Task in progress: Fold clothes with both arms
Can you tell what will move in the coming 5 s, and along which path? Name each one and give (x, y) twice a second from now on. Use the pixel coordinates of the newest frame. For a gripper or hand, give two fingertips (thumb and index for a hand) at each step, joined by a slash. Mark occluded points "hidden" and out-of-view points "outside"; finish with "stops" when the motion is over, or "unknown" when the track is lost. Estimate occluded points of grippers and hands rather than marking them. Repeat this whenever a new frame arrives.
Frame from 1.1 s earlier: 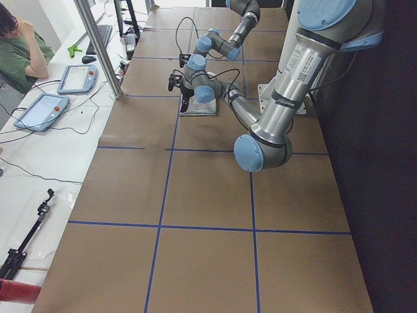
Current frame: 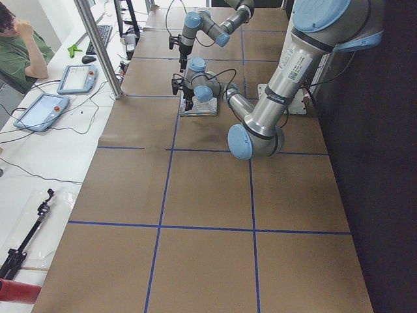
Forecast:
person's hand: (14, 26)/(13, 18) (16, 25)/(17, 19) (25, 35)/(28, 31) (39, 50)/(43, 49) (47, 59)/(51, 60) outside outside outside outside outside outside
robot's left gripper: (187, 110)/(185, 99) (186, 109)/(183, 99) (187, 108)/(185, 100) (185, 106)/(185, 106) (182, 109)/(182, 108) (177, 116)/(178, 108) (173, 123)/(180, 111) (164, 158)/(176, 145) (175, 200)/(185, 182) (187, 214)/(192, 192) (189, 220)/(193, 197)
robot's right gripper: (182, 73)/(181, 64) (183, 72)/(182, 63) (183, 72)/(182, 63) (183, 72)/(182, 63) (183, 72)/(182, 63) (181, 63)/(181, 55) (189, 35)/(186, 28) (206, 11)/(201, 6) (220, 8)/(218, 3) (222, 12)/(220, 7) (222, 12)/(220, 7)

